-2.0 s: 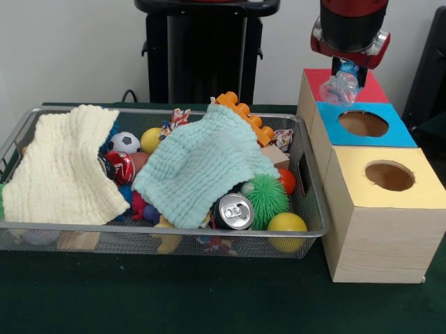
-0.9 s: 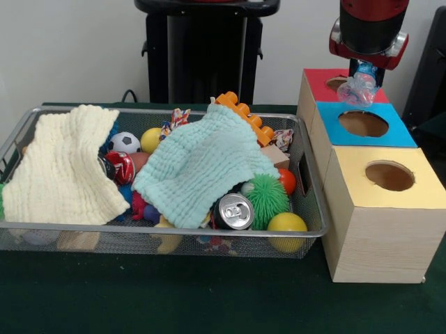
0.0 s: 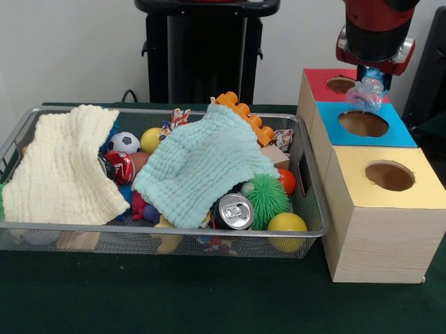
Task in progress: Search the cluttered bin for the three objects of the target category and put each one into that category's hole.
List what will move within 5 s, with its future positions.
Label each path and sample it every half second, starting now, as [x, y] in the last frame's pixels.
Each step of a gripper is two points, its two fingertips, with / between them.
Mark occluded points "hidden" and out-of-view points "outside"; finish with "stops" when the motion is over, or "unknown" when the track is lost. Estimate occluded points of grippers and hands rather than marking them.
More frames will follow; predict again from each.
crushed clear plastic bottle with blue label: [369, 88] [370, 91] [369, 92] [369, 94] [364, 104] [360, 116] [359, 116] [360, 115] [361, 112] [374, 90] [393, 32]
gripper: [375, 87]/[362, 84] [376, 90]/[363, 87] [375, 91]/[363, 88] [375, 92]/[362, 90] [368, 104]/[356, 101] [364, 117]/[352, 114] [369, 119]/[349, 114] [370, 121]/[346, 114] [369, 120]/[345, 114] [386, 82]/[360, 77] [406, 19]/[381, 18]

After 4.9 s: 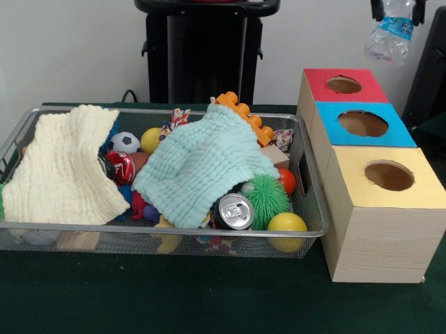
crushed clear plastic bottle with blue label: [392, 33] [398, 20] [382, 36] [338, 92] [289, 161] [293, 164] stops
gripper: [404, 13]/[385, 12] [405, 1]/[388, 0] [400, 16]/[373, 14] [394, 24]/[365, 21] [394, 27]/[365, 24] [390, 30]/[362, 27] [361, 51]/[334, 47] [328, 64]/[301, 58] [317, 75]/[290, 69] [309, 91]/[282, 84] [300, 107]/[272, 101]

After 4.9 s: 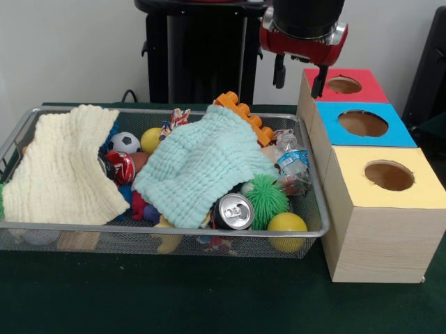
gripper: [306, 94]/[279, 88] [298, 110]/[271, 103] [291, 125]/[264, 119] [290, 130]/[263, 123] [300, 135]/[273, 129] [303, 149]/[275, 144] [300, 152]/[272, 147] [299, 151]/[271, 147] [308, 150]/[281, 145] [311, 154]/[285, 150] [302, 157]/[277, 152]

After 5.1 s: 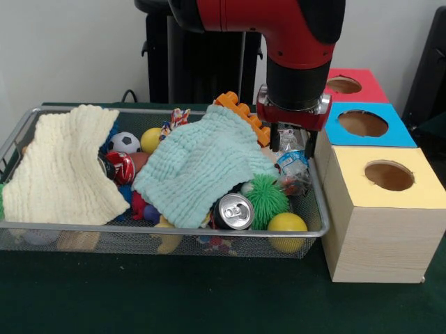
crushed clear plastic bottle with blue label: [293, 164] [292, 165] [288, 167] [286, 168] [288, 167] [292, 157] [293, 143] [298, 117] [313, 81] [335, 72] [359, 72]
gripper: [301, 156]/[276, 151] [294, 150]/[270, 146] [291, 160]/[267, 156] [292, 164]/[269, 160] [295, 163]/[276, 160] [297, 153]/[285, 151] [299, 140]/[286, 138] [308, 108]/[295, 106] [320, 76]/[306, 75] [346, 68]/[333, 67] [371, 69]/[358, 68]

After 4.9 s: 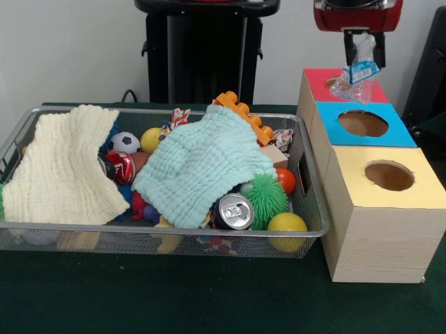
crushed clear plastic bottle with blue label: [358, 71] [363, 78] [364, 83] [370, 86] [371, 86] [376, 92] [379, 102] [372, 106] [368, 102] stops
gripper: [368, 68]/[355, 67] [372, 74]/[359, 73] [373, 80]/[362, 79] [381, 80]/[369, 79] [382, 80]/[370, 79] [387, 86]/[375, 85] [392, 96]/[379, 96] [382, 100]/[369, 100] [378, 96]/[365, 96] stops

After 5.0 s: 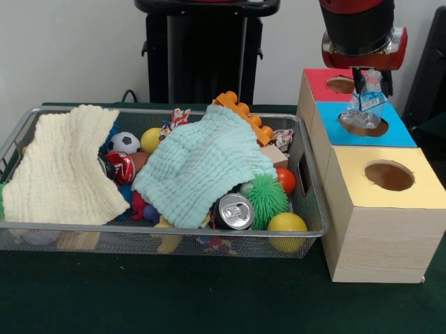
crushed clear plastic bottle with blue label: [367, 102] [366, 104] [367, 104] [371, 104] [373, 107] [371, 111] [369, 112] [369, 113] [368, 115] [361, 135] [362, 137]
gripper: [377, 95]/[364, 95] [376, 98]/[363, 97] [377, 98]/[364, 97] [382, 97]/[369, 97] [384, 101]/[372, 100] [382, 105]/[370, 104] [389, 105]/[364, 104] [390, 105]/[363, 104] [391, 103]/[364, 102] [402, 67]/[373, 68] [408, 42]/[378, 43]

